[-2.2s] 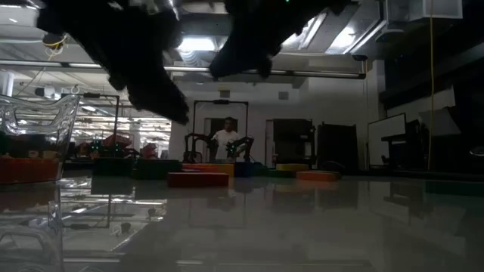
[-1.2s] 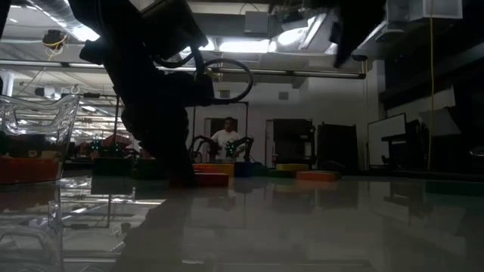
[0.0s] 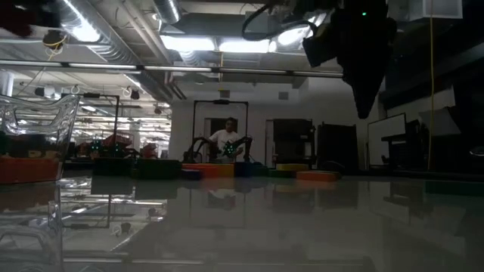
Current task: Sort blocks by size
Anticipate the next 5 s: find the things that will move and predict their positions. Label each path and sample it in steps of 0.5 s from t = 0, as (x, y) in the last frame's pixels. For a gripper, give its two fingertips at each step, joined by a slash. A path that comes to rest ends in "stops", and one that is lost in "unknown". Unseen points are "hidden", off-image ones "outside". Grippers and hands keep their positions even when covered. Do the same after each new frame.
green block: (113, 167) (113, 167) (113, 167) (113, 167) (113, 167) (113, 163) (112, 106) hidden hidden hidden hidden
flat teal-green block: (458, 188) (458, 188) (458, 188) (458, 188) (458, 188) (458, 188) (458, 188) (458, 188) (458, 188) (458, 188) (362, 151)
robot's left gripper: outside outside (64, 83)/(44, 69) (120, 119)/(115, 116) (122, 152)/(118, 152) (120, 174)/(117, 175) (130, 122)/(128, 121) (28, 42)/(21, 31) outside outside (126, 2)/outside
robot's right gripper: (364, 116)/(364, 119) (369, 118)/(368, 121) (378, 118)/(376, 121) (377, 118)/(375, 121) (376, 118)/(374, 121) (377, 117)/(374, 120) (395, 113)/(387, 117) (461, 154)/(448, 150) (472, 189)/(457, 184) (473, 205)/(461, 201) (363, 166)/(358, 169)

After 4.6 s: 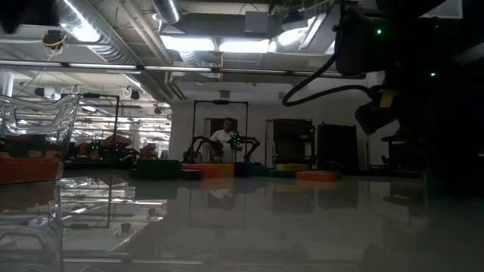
flat teal-green block: (458, 188) (338, 141) hidden hidden hidden hidden hidden hidden hidden hidden hidden
robot's left gripper: (3, 31)/outside (134, 2)/outside (177, 10)/outside outside outside (76, 21)/(72, 16) (2, 66)/outside (138, 59)/(135, 49) (163, 118)/(165, 119) (152, 163)/(151, 166) (156, 169)/(155, 172)
robot's right gripper: (469, 203)/(461, 201) (323, 136)/(319, 140) outside outside outside outside/(209, 10) (232, 70)/(235, 76) (242, 92)/(245, 95) (270, 124)/(275, 124) (283, 136)/(290, 135) (284, 137)/(291, 137)

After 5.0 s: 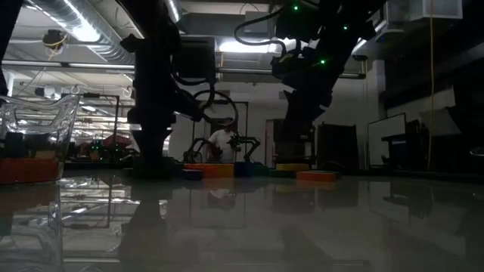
green block: (154, 168) (163, 148) (151, 66) (61, 111) (12, 140) stops
orange block: (318, 176) (318, 176) (318, 176) (318, 176) (316, 176) (266, 134) (226, 94) (225, 80) (223, 66) (219, 66) (48, 45)
robot's left gripper: (156, 169)/(155, 172) (164, 151)/(164, 151) (153, 74)/(152, 70) (42, 31)/(37, 18) (33, 25)/outside (132, 29)/(123, 16) (180, 46)/(169, 47) (209, 60)/(202, 62) (219, 72)/(209, 73) (213, 75)/(211, 76) (43, 56)/(35, 52)
robot's right gripper: (284, 137)/(291, 137) (293, 146)/(303, 145) (311, 165)/(324, 164) (317, 178)/(330, 177) (319, 186)/(327, 186) (275, 162)/(280, 166) (231, 86)/(232, 99) (233, 78)/(232, 91) (231, 63)/(229, 78) (228, 62)/(226, 84) (229, 76)/(229, 102)

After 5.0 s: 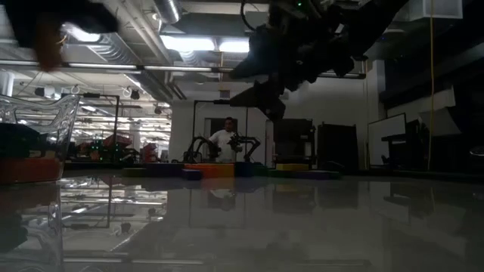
flat dark block: (142, 172) (142, 172) (142, 172) (142, 172) (142, 172) (143, 172) (143, 172) (148, 172) (159, 154) (137, 115) (38, 49)
robot's left gripper: (43, 56)/(35, 52) (1, 77)/outside (76, 75)/(57, 70) (170, 105)/(169, 106) (161, 143)/(162, 144) (156, 156)/(157, 157) (157, 158)/(158, 159) (160, 167)/(161, 169) (166, 166)/(167, 166) (155, 117)/(155, 117) (38, 46)/(37, 41)
robot's right gripper: (229, 76)/(229, 102) (233, 86)/(234, 111) (233, 88)/(234, 113) (234, 91)/(236, 115) (234, 91)/(235, 115) (233, 93)/(234, 116) (233, 93)/(234, 116) (233, 94)/(235, 116) (234, 95)/(235, 117) (231, 102)/(235, 121) (231, 118)/(242, 128)

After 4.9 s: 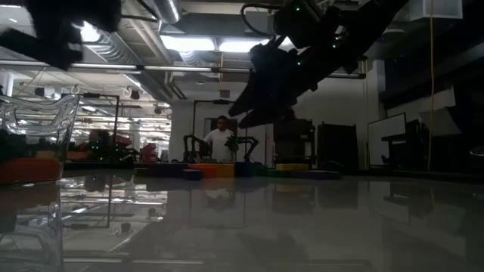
blue block: (244, 169) (244, 169) (244, 169) (244, 169) (244, 169) (238, 166) (270, 102) (302, 39) hidden hidden hidden
robot's left gripper: (52, 56)/(51, 51) (6, 44)/(4, 39) (2, 64)/outside outside outside (56, 92)/(42, 83) (140, 87)/(136, 81) (163, 103)/(163, 99) (182, 108)/(183, 103) (182, 108)/(183, 104) (179, 126)/(182, 123)
robot's right gripper: (229, 115)/(239, 127) (238, 134)/(250, 141) (242, 160)/(255, 161) (243, 161)/(255, 161) (238, 175)/(251, 175) (230, 173)/(235, 173) (252, 115)/(255, 121) (347, 39)/(344, 50) outside outside outside

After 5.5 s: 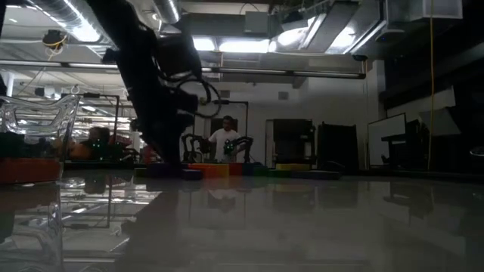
purple block: (167, 170) (172, 148) (177, 120) (72, 66) hidden hidden hidden hidden hidden hidden hidden
yellow block: (292, 168) (292, 168) (292, 168) (292, 168) (292, 168) (292, 168) (292, 168) (276, 155) (241, 127) (204, 94) (204, 85)
robot's left gripper: (172, 162)/(177, 165) (171, 170)/(173, 171) (187, 132)/(188, 131) (102, 68)/(101, 65) outside outside outside outside (106, 56)/(98, 51) (161, 55)/(147, 66) (181, 63)/(166, 78)
robot's right gripper: outside outside outside/(443, 9) (317, 113)/(309, 105) (291, 150)/(288, 145) (283, 161)/(280, 156) (290, 177)/(288, 172) (279, 165)/(279, 164) (237, 135)/(236, 137) (188, 89)/(186, 94) (194, 88)/(191, 95)

